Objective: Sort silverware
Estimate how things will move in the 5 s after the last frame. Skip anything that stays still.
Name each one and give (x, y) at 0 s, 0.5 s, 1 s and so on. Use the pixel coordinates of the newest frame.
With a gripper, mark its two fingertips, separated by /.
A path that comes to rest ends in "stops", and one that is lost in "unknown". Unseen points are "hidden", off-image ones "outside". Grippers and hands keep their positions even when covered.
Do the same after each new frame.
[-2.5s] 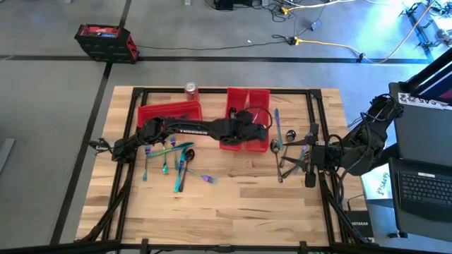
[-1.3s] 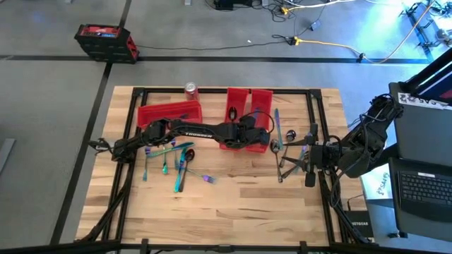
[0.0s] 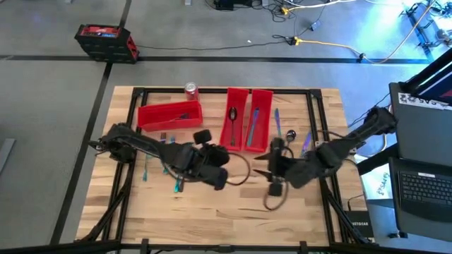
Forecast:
robot's left gripper: (220, 148)/(221, 149) (199, 163)/(199, 164) (194, 172)/(194, 174) (194, 169)/(194, 171) (194, 167)/(194, 168) stops
robot's right gripper: (253, 169)/(255, 160) (228, 163)/(233, 155) (216, 176)/(224, 174) (213, 181)/(220, 180) (214, 180)/(219, 180) (214, 179)/(218, 179) (209, 183)/(213, 183) (210, 184)/(214, 184) stops

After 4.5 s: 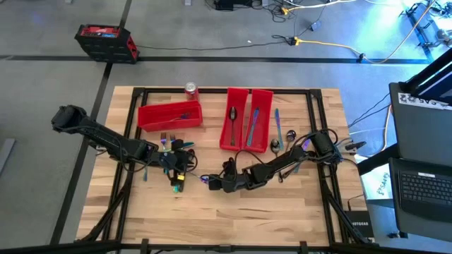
iridescent teal knife: (180, 170) (180, 170) (182, 175) (191, 184) (205, 188) (213, 190) stops
dark metal spoon: (186, 169) (186, 169) (186, 169) hidden hidden (217, 173) stops
robot's left gripper: (194, 164)/(194, 165) (194, 164)/(194, 166) (195, 165)/(195, 166) (195, 164)/(195, 165) (195, 163)/(195, 164) (196, 159)/(196, 160) (181, 149)/(187, 157) (183, 158)/(190, 165) (183, 167)/(190, 174) (187, 167)/(194, 173) (190, 169)/(193, 172)
robot's right gripper: (212, 184)/(216, 184) (213, 182)/(214, 182) (217, 181)/(217, 181) (226, 177)/(226, 177) stops

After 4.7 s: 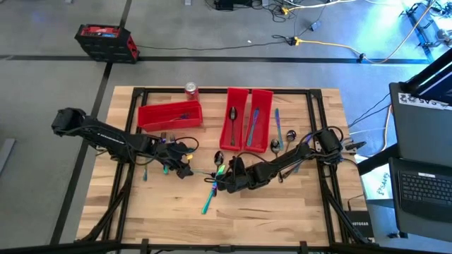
robot's left gripper: (188, 168)/(193, 174) (189, 172)/(192, 175) (191, 173)/(192, 175) (191, 172)/(192, 174) (191, 174)/(192, 175) (191, 171)/(192, 173) (188, 173)/(192, 177) (192, 173)/(195, 176) (194, 173)/(196, 174) stops

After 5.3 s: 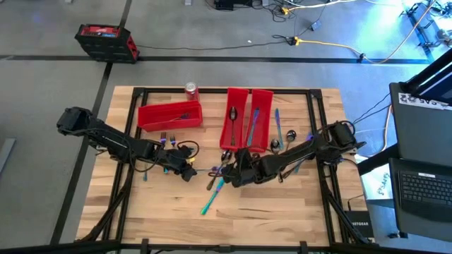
iridescent fork: (201, 170) (203, 159) (194, 147) (185, 134) (179, 125) (178, 120) (176, 116) stops
robot's left gripper: (197, 173)/(197, 173) (193, 166)/(193, 166) (191, 161)/(191, 161) (178, 147)/(178, 147) (174, 130)/(174, 130) (174, 119)/(174, 119) (172, 121)/(172, 121) (166, 120)/(166, 120) (169, 121)/(169, 121) (169, 119)/(169, 118) (163, 119)/(166, 118)

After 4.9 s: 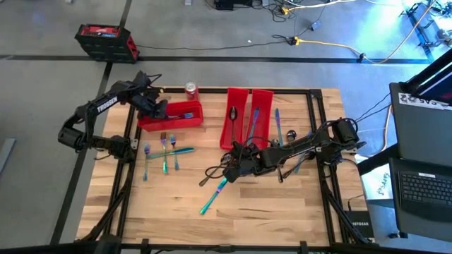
robot's left gripper: (165, 120)/(168, 119) (158, 112)/(163, 112) (168, 102)/(170, 105) (171, 120)/(172, 125) (192, 167)/(189, 173) (197, 197)/(195, 203) (207, 198)/(207, 204) (214, 205)/(215, 210) (211, 209)/(212, 214) stops
robot's right gripper: (227, 164)/(236, 155) (227, 164)/(236, 155) (228, 162)/(237, 154) (223, 165)/(231, 156) (219, 169)/(224, 157) (218, 182)/(219, 169) (228, 196)/(222, 184) (227, 185)/(223, 175) (227, 187)/(222, 178) stops

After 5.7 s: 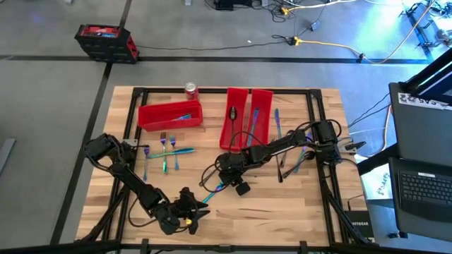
robot's right gripper: (227, 184)/(225, 180) (228, 185)/(225, 181) (228, 185)/(225, 181) (225, 188)/(222, 184) (225, 192)/(219, 184) (216, 195)/(209, 187) (219, 203)/(213, 195) (216, 202)/(210, 195) (215, 200)/(212, 196) (213, 197)/(212, 194) (213, 196)/(212, 195)

